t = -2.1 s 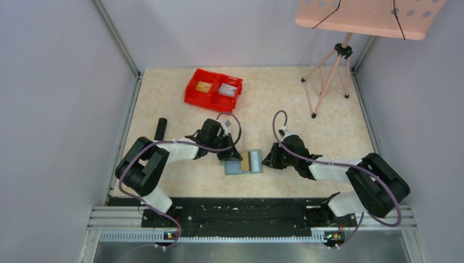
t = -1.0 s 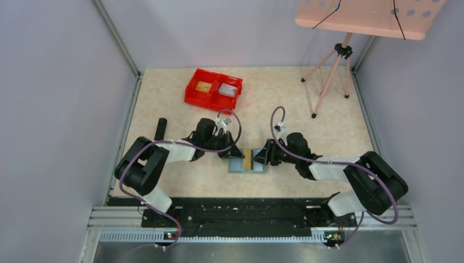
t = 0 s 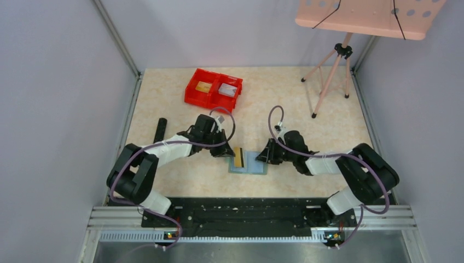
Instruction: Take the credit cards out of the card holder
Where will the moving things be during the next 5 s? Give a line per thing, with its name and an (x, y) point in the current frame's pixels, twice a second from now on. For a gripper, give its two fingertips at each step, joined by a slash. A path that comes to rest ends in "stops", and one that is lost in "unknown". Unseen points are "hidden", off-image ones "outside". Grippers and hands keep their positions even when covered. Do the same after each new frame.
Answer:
gold credit card 1: (239, 158) (237, 141) (238, 137) (239, 139) hidden (253, 137) (244, 151) (239, 163) (236, 161) (234, 152) (214, 122)
robot's left gripper: (235, 155)/(235, 155) (232, 142)/(232, 142) (235, 134)/(235, 134) (236, 138)/(236, 138) (222, 138)/(233, 132) (214, 132)/(225, 131) (226, 136)/(233, 140) (234, 150)/(238, 155) (236, 160)/(237, 162) (237, 155)/(237, 155) (205, 114)/(205, 114)
robot's right gripper: (256, 158)/(259, 159) (250, 142)/(253, 138) (240, 154)/(247, 141) (240, 147)/(244, 140) (244, 143)/(244, 143) (256, 140)/(256, 140) (248, 150)/(248, 150) (241, 161)/(241, 161) (239, 165)/(239, 165) (241, 159)/(242, 154) (254, 148)/(266, 136)

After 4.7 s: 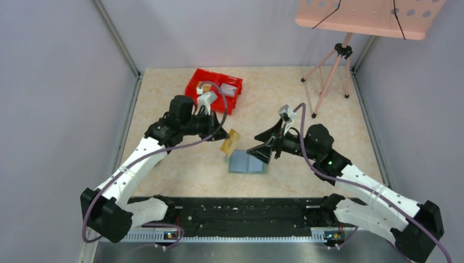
gold credit card 1: (231, 142) (198, 104) (193, 87) (195, 78) (199, 79) (202, 80) (204, 82) (204, 84) stops
robot's left gripper: (229, 136)/(229, 136) (190, 101)/(190, 101) (186, 85)/(186, 85) (190, 77)/(190, 77) (194, 79)/(194, 79) (197, 80)/(197, 80) (200, 82)/(200, 82) (201, 81)/(201, 81) (202, 84)/(202, 83) stops
robot's right gripper: (247, 150)/(254, 138) (258, 147)/(270, 137) (260, 147)/(273, 138) (262, 146)/(276, 137) (262, 145)/(277, 137) (262, 144)/(277, 136) (262, 144)/(278, 136) (264, 143)/(279, 135) (268, 140)/(284, 133) stops

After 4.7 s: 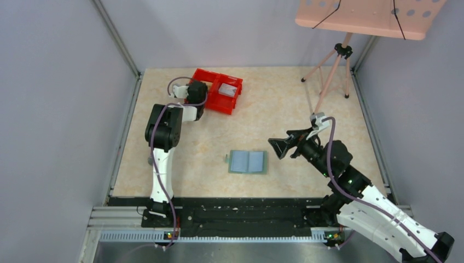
robot's left gripper: (203, 86)/(203, 83) (202, 87)/(203, 82) (201, 86)/(203, 81) (197, 82)/(200, 76) (202, 105)/(207, 101) (221, 150)/(228, 148) (222, 158)/(231, 156) (229, 161)/(230, 161) (233, 160)/(233, 159) stops
robot's right gripper: (270, 138)/(286, 131) (270, 139)/(287, 132) (272, 139)/(289, 132) (271, 141)/(287, 135) (271, 145)/(283, 145) (262, 156)/(269, 157) (254, 159)/(262, 161) (244, 152)/(257, 154) (242, 160)/(257, 161) stops

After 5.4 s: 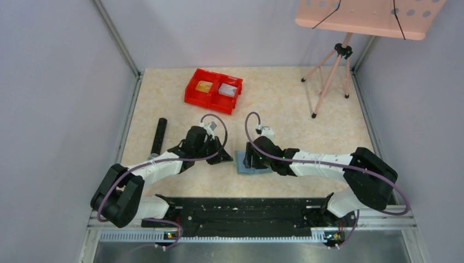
robot's right gripper: (244, 162)/(256, 161) (242, 164)/(254, 164) (240, 164)/(252, 164) (241, 165)/(252, 164) (244, 163)/(255, 163) (255, 160)/(267, 160) (252, 155)/(264, 155) (242, 162)/(255, 161) (239, 163)/(253, 161) (242, 162)/(253, 161) (255, 161)/(266, 161)

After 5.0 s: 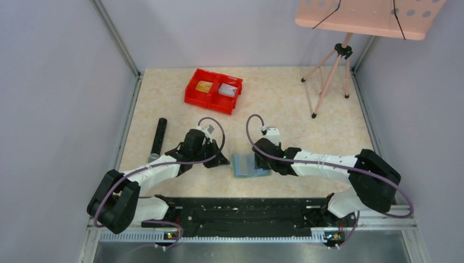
robot's right gripper: (257, 162)/(268, 161) (259, 155)/(270, 155) (244, 161)/(256, 161) (239, 163)/(252, 162) (240, 163)/(251, 163) (245, 163)/(254, 162) (260, 164)/(270, 164) (261, 158)/(271, 158) (249, 165)/(254, 165) (245, 166)/(249, 166) (241, 162)/(252, 161)

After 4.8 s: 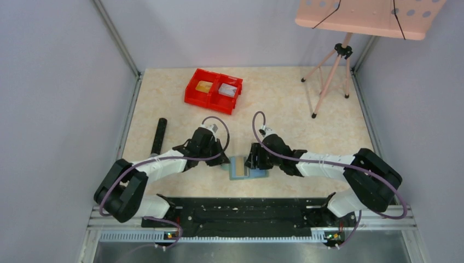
gold credit card 2: (241, 166) (241, 166) (241, 166) (243, 166) (245, 166) (252, 167) stops
robot's left gripper: (228, 162)/(230, 162) (217, 163)/(226, 161) (227, 166)/(227, 166) (230, 164)/(230, 164) (229, 164)/(229, 164) (228, 164)/(228, 164) (224, 163)/(227, 163) (232, 160)/(237, 159) (241, 164)/(245, 163) stops
robot's right gripper: (245, 164)/(253, 164) (237, 164)/(250, 162) (235, 164)/(249, 162) (235, 163)/(249, 162) (239, 163)/(252, 162) (245, 162)/(258, 161) (256, 162)/(268, 161) (256, 163)/(263, 162) (257, 165)/(262, 165) (258, 167)/(263, 167) (259, 168)/(262, 168)

